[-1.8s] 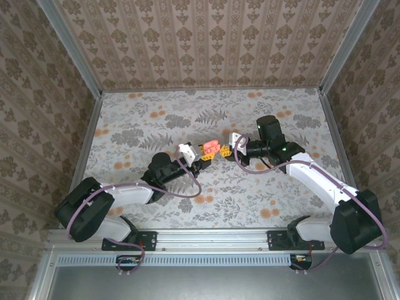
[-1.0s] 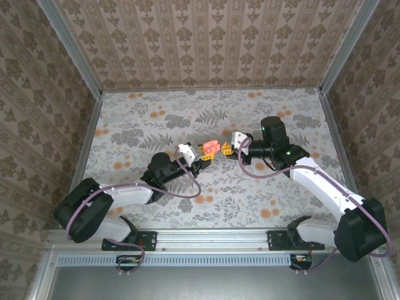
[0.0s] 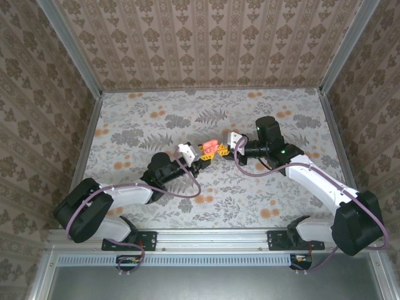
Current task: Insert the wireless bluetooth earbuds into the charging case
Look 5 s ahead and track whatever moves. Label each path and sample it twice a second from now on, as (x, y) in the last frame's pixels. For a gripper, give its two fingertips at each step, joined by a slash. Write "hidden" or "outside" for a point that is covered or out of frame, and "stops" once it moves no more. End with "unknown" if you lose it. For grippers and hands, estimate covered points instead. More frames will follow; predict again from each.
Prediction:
robot's right gripper: (217, 152)/(218, 151) (216, 151)/(216, 150) (220, 149)/(220, 145) (219, 147)/(220, 143) (216, 148)/(217, 145) (216, 148)/(216, 146) (218, 148)/(219, 144) (226, 147)/(232, 134) (229, 149)/(239, 131) (226, 159)/(229, 139) (222, 159)/(222, 141)

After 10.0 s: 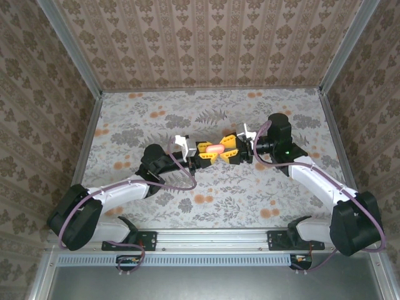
robot's left gripper: (216, 149)/(217, 154) (216, 150)/(217, 155) (215, 145)/(218, 158) (209, 141)/(216, 159) (183, 131)/(200, 150) (160, 132)/(181, 143) (146, 140)/(169, 144) (144, 142)/(166, 145) (144, 142)/(166, 145) (144, 143)/(166, 146) (140, 140)/(163, 143)
robot's right gripper: (220, 155)/(219, 146) (219, 152)/(218, 148) (220, 155)/(219, 151) (220, 156)/(220, 152) (218, 154)/(218, 151) (215, 150)/(216, 149) (214, 149)/(216, 148) (215, 150)/(217, 150) (217, 153)/(220, 153) (218, 153)/(225, 153) (226, 138)/(238, 138)

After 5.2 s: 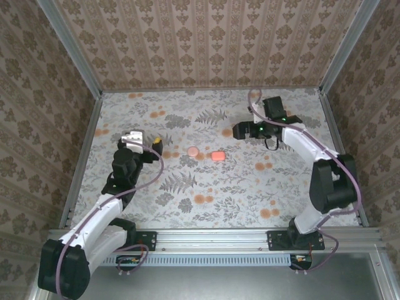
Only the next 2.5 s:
robot's left gripper: (133, 136)/(156, 138) (112, 147)/(135, 144) (114, 149)/(136, 146) (116, 147)/(138, 145) (115, 141)/(137, 138) (115, 143)/(137, 141)
robot's right gripper: (235, 133)/(253, 132) (257, 138)/(278, 136) (264, 138)/(286, 136) (263, 139)/(284, 136) (264, 140)/(285, 138) (267, 138)/(288, 137)

